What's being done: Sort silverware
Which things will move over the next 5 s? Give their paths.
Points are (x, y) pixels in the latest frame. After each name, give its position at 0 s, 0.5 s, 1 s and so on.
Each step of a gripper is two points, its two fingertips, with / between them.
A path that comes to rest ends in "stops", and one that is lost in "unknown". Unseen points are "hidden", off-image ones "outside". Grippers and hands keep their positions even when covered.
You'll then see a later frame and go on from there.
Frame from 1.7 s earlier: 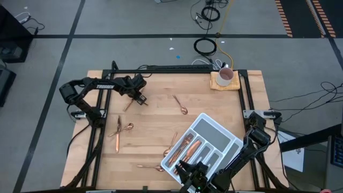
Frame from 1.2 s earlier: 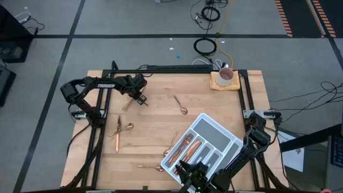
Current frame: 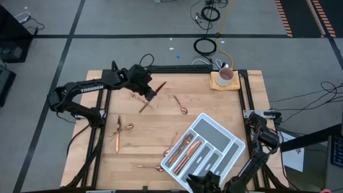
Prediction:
copper knife: (153, 97) (165, 113) (177, 130) (189, 146) (188, 150) (188, 153) (187, 156) stops
robot's left gripper: (156, 95)/(156, 95) (169, 112)/(169, 112) (184, 135)/(184, 135) (195, 148)/(195, 148) (193, 149)/(193, 149) (191, 153)/(191, 153) (192, 152)/(194, 154) (168, 123)/(169, 126) (122, 122)/(125, 123) (115, 123)/(121, 124) (115, 125)/(123, 126)
robot's right gripper: (186, 178)/(188, 174) (212, 183)/(213, 180) (225, 186)/(225, 182) (225, 186)/(225, 182) (226, 187)/(226, 183) (226, 187)/(226, 183) (226, 187)/(226, 183) (226, 186)/(226, 183) (225, 185)/(225, 182) (224, 187)/(225, 179) (224, 188)/(225, 178)

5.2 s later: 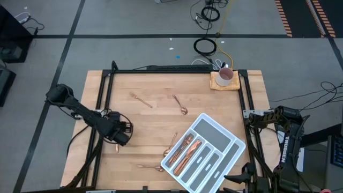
copper knife: (118, 134) (118, 134) (119, 134) (120, 135) (123, 135) (129, 134) (142, 133) (160, 136) (176, 144) (185, 151) (188, 155)
robot's left gripper: (116, 124)/(123, 124) (115, 125)/(123, 125) (119, 126)/(123, 126) (121, 126)/(124, 126) (123, 126)/(126, 126) (128, 124)/(131, 124) (143, 123)/(146, 124) (165, 125)/(167, 125) (183, 136)/(184, 137) (193, 146)/(195, 148) (194, 146)/(196, 148)

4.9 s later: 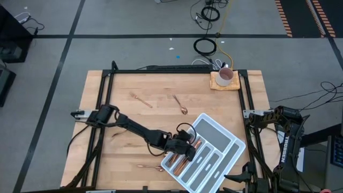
robot's left gripper: (194, 147)/(195, 149) (193, 147)/(196, 150) (197, 149)/(200, 153) (170, 120)/(174, 125) (171, 129)/(175, 134) (167, 137)/(170, 143) (161, 147)/(164, 152) (164, 151)/(167, 155) (164, 152)/(167, 155) (166, 151)/(166, 151) (164, 136)/(164, 136)
robot's right gripper: (223, 187)/(224, 177) (223, 188)/(224, 177) (223, 188)/(224, 177) (220, 184)/(221, 174) (210, 174)/(213, 165) (208, 171)/(211, 163) stops

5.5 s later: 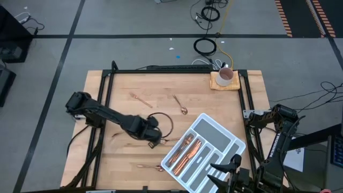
copper spoon: (170, 140) (170, 140) (170, 140) (170, 140) (170, 140) (171, 140) (171, 137) (171, 132) (177, 131) (183, 130) (184, 130)
robot's left gripper: (150, 131)/(151, 132) (147, 132)/(148, 133) (156, 145)/(158, 145) (159, 142)/(161, 142) (159, 142)/(161, 142) (154, 141)/(159, 142) (156, 142)/(161, 142) (161, 140)/(166, 140) (170, 143)/(175, 142) (178, 139)/(178, 139) (174, 126)/(174, 126)
robot's right gripper: (208, 174)/(211, 165) (206, 182)/(207, 172) (206, 187)/(207, 178) (207, 188)/(208, 179) (207, 188)/(208, 178) (207, 188)/(208, 178) (207, 188)/(208, 178) (207, 187)/(208, 178) (206, 187)/(207, 177) (205, 185)/(206, 176) (203, 181)/(204, 173)

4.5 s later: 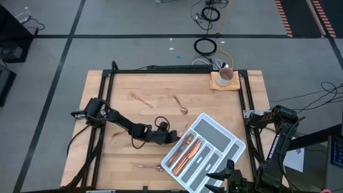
robot's left gripper: (178, 139)/(178, 139) (174, 126)/(174, 126) (171, 131)/(173, 133) (175, 135)/(178, 136) (178, 136)/(181, 137) (179, 138)/(181, 138) (170, 124)/(170, 124) (151, 100)/(152, 100) (130, 92)/(131, 93) stops
robot's right gripper: (205, 185)/(206, 176) (203, 181)/(204, 173) (195, 174)/(198, 166) (195, 176)/(197, 167) (195, 176)/(198, 167) (195, 175)/(197, 167) (186, 155)/(190, 147) (177, 109)/(181, 105) (176, 108)/(182, 103) (180, 107)/(185, 104) (176, 105)/(176, 105)

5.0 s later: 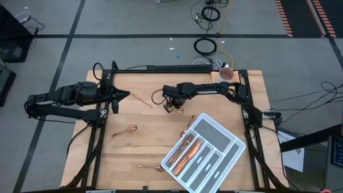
copper spoon: (176, 105) (184, 124) (203, 150) (210, 157) (206, 147) hidden hidden (205, 150) (204, 151) stops
robot's left gripper: (130, 92)/(131, 93) (129, 92)/(129, 93) (129, 91)/(130, 92) (131, 91)/(132, 92) (136, 93)/(137, 94) (147, 98)/(147, 99) (149, 104)/(149, 104) stops
robot's right gripper: (176, 105)/(176, 105) (183, 127)/(183, 127) (202, 164)/(202, 164) (214, 162)/(214, 162) (203, 143)/(203, 143) (203, 138)/(203, 138) (217, 140)/(217, 131) (219, 143)/(223, 136) (215, 140)/(221, 136) (210, 143)/(216, 139) (210, 143)/(213, 141)

